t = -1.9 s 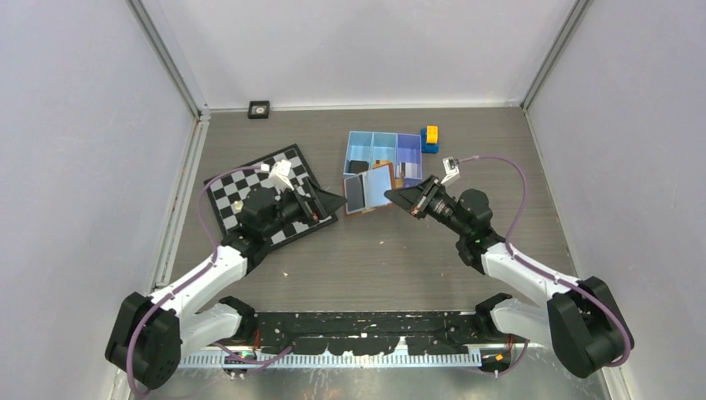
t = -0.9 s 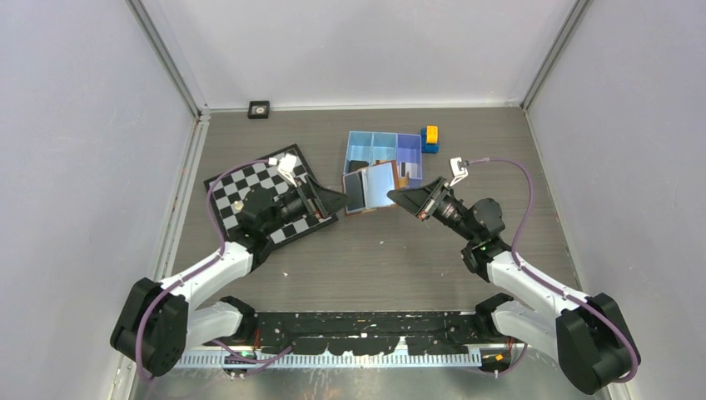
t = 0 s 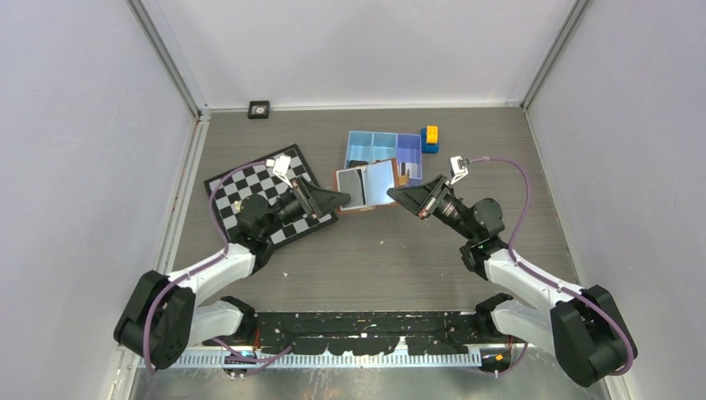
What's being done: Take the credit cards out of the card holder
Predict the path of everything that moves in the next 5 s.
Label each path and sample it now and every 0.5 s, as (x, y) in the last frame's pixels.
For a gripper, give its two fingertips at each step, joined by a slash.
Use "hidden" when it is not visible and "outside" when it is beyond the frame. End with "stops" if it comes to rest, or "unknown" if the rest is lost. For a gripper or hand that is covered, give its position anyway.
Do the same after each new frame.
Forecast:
brown card holder with clear sleeves: (367, 186) (362, 191) (354, 196) (347, 202) (350, 207) (358, 208) (365, 207) (370, 209) (375, 211) stops
robot's left gripper: (346, 195)/(349, 195) (343, 198)/(343, 198) (337, 209)/(338, 208) (331, 207)/(332, 207) (334, 212)/(335, 211) (339, 214)/(340, 213) (349, 211)/(350, 211) (351, 210)/(351, 210) (356, 216)/(357, 216) (360, 218)/(360, 218) (363, 215)/(363, 215)
robot's right gripper: (388, 190)/(388, 190) (388, 195)/(389, 197) (405, 191)/(417, 199) (400, 187)/(414, 196) (382, 190)/(400, 199) (369, 203)/(377, 205) (361, 205)/(366, 208) (367, 201)/(371, 204) (377, 197)/(381, 199) stops

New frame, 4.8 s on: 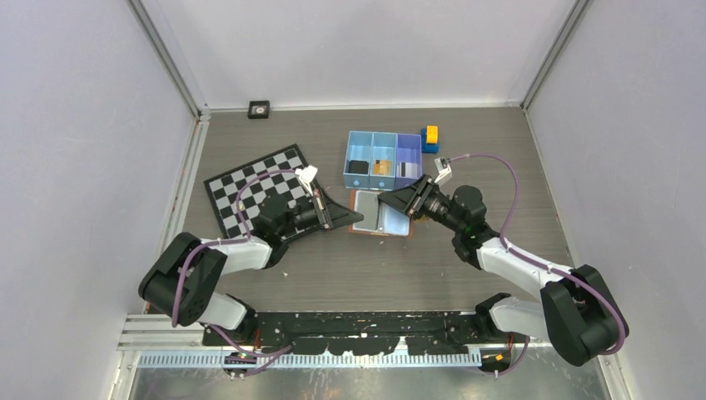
brown card holder with clear sleeves: (381, 213) (379, 212) (378, 211) (374, 209) (368, 205) (364, 203) (363, 202) (363, 201) (363, 201) (373, 206) (375, 210)
robot's left gripper: (363, 217)/(363, 216) (362, 214)/(362, 214) (361, 214)/(361, 214) (358, 214)/(359, 214) (351, 212)/(351, 212) (348, 210)/(349, 210) (348, 208)/(348, 208) (348, 208)/(348, 207) (349, 208)/(349, 207) (359, 211)/(359, 211) (359, 215)/(359, 215)
robot's right gripper: (379, 196)/(382, 198) (378, 191)/(379, 192) (376, 191)/(377, 193) (371, 192)/(372, 193) (365, 195)/(366, 198) (363, 197)/(363, 199) (364, 197)/(365, 200) (365, 200)/(366, 202) (364, 203)/(366, 206) (374, 198)/(377, 200) (374, 200)/(378, 203)

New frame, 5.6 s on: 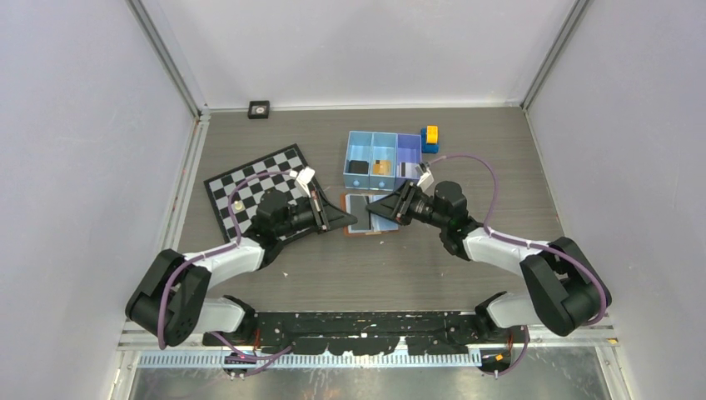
brown card holder with clear sleeves: (371, 213) (370, 213) (364, 227) (359, 239) (359, 239) (360, 239) (348, 219) (350, 213) (352, 209) stops
robot's left gripper: (356, 219)/(357, 219) (357, 217)/(359, 216) (358, 215)/(358, 215) (325, 213)/(346, 210) (328, 236)/(351, 235) (352, 241)/(353, 241) (344, 225)/(345, 225) (346, 216)/(346, 216) (350, 213)/(350, 213) (355, 214)/(355, 214) (349, 217)/(355, 218)
robot's right gripper: (368, 207)/(370, 209) (370, 208)/(370, 209) (370, 210)/(370, 210) (373, 212)/(383, 218) (375, 231)/(396, 238) (370, 238)/(386, 243) (369, 224)/(389, 229) (373, 218)/(387, 221) (372, 218)/(376, 218) (370, 220)/(373, 221) (368, 224)/(369, 224)

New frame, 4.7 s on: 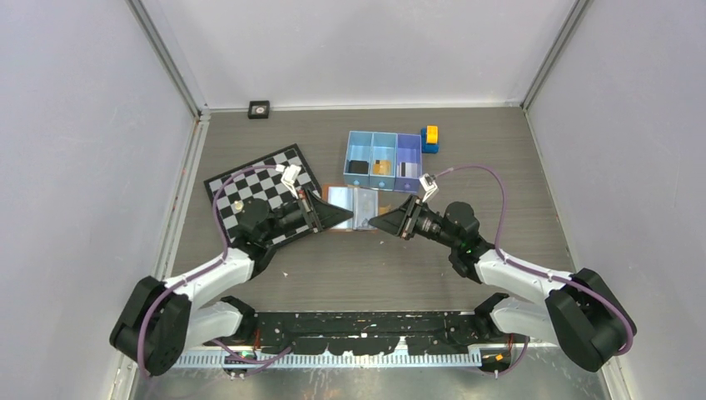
brown card holder with clear sleeves: (351, 209) (354, 208) (356, 209) (356, 209) (354, 206) (353, 204) (355, 204) (358, 207) (364, 213) (368, 213) (371, 214)
robot's left gripper: (352, 212)/(353, 213) (352, 221)/(360, 222) (357, 224)/(358, 224) (356, 218)/(356, 218) (356, 217)/(356, 217) (356, 215)/(357, 215) (357, 214)/(357, 214) (362, 219)/(362, 219) (367, 224)/(367, 224) (354, 221)/(362, 222) (347, 231)/(361, 229)
robot's right gripper: (369, 221)/(372, 221) (368, 224)/(369, 224) (367, 229)/(370, 230) (374, 222)/(381, 221) (383, 218)/(390, 219) (381, 218)/(388, 219) (377, 216)/(382, 216) (372, 221)/(378, 221) (368, 226)/(374, 227) (373, 223)/(374, 223) (375, 229)/(377, 229)

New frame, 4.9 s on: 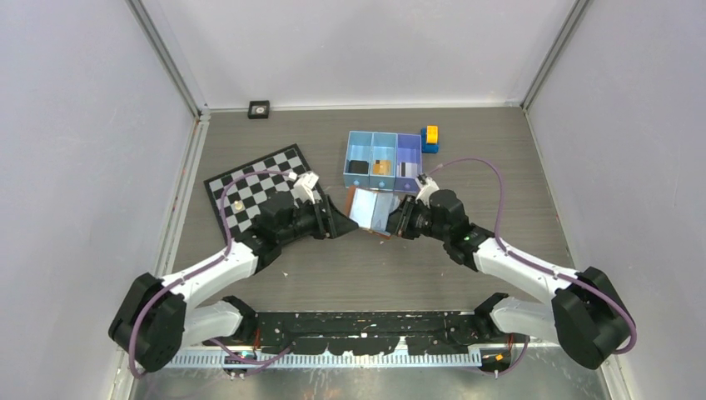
brown card holder with clear sleeves: (373, 211) (367, 220) (367, 225) (370, 228) (370, 229) (360, 230) (353, 232) (358, 234) (366, 224) (367, 219) (367, 216)
white card with dark stripe: hidden hidden hidden hidden hidden (352, 230) (346, 230) (350, 232) (356, 224) (357, 218) (357, 215)
robot's left gripper: (345, 225)/(357, 224) (351, 231)/(364, 230) (357, 233)/(369, 233) (359, 235)/(366, 235) (359, 235)/(361, 235) (351, 235)/(356, 235) (347, 235)/(348, 235) (349, 237)/(351, 237) (360, 229)/(361, 229) (365, 224)/(366, 224) (365, 220)/(365, 220)
robot's right gripper: (377, 225)/(379, 225) (373, 234)/(376, 234) (370, 240)/(373, 240) (368, 243)/(371, 243) (370, 243)/(373, 243) (366, 242)/(369, 242) (356, 240)/(372, 240) (358, 236)/(369, 236) (367, 225)/(372, 226) (368, 219)/(369, 220) (366, 217)/(366, 218)

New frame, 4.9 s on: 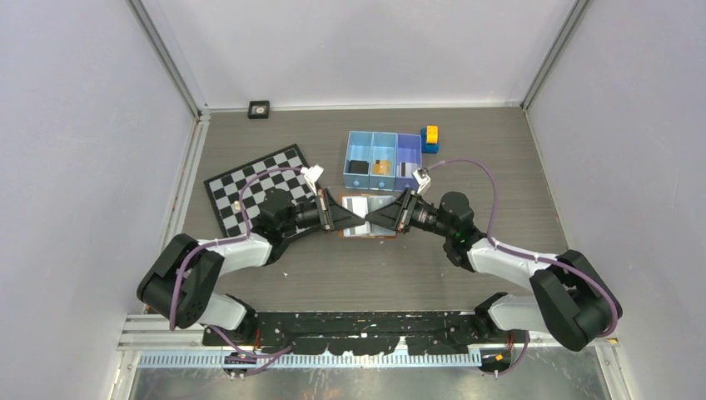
brown card holder with clear sleeves: (367, 217) (367, 215) (366, 217) (360, 214) (360, 215) (357, 215) (351, 219) (344, 223) stops
white card with dark stripe: (357, 215) (357, 214) (362, 215) (369, 212) (370, 214) (372, 214) (396, 188) (417, 163) (411, 161) (409, 163) (408, 169)
robot's left gripper: (364, 220)/(364, 220) (366, 220)/(366, 220) (360, 214)/(360, 213) (354, 212)/(354, 212) (355, 214)/(355, 213) (353, 213)/(353, 213) (341, 216)/(342, 216) stops
robot's right gripper: (366, 217)/(367, 218) (365, 216)/(365, 216) (371, 215)/(371, 215) (378, 212)/(378, 213) (373, 214)/(373, 216) (373, 214)/(373, 214) (408, 180)/(408, 180) (418, 167)/(419, 167) (411, 160)/(411, 160) (405, 164)/(406, 164) (405, 167)/(415, 171)

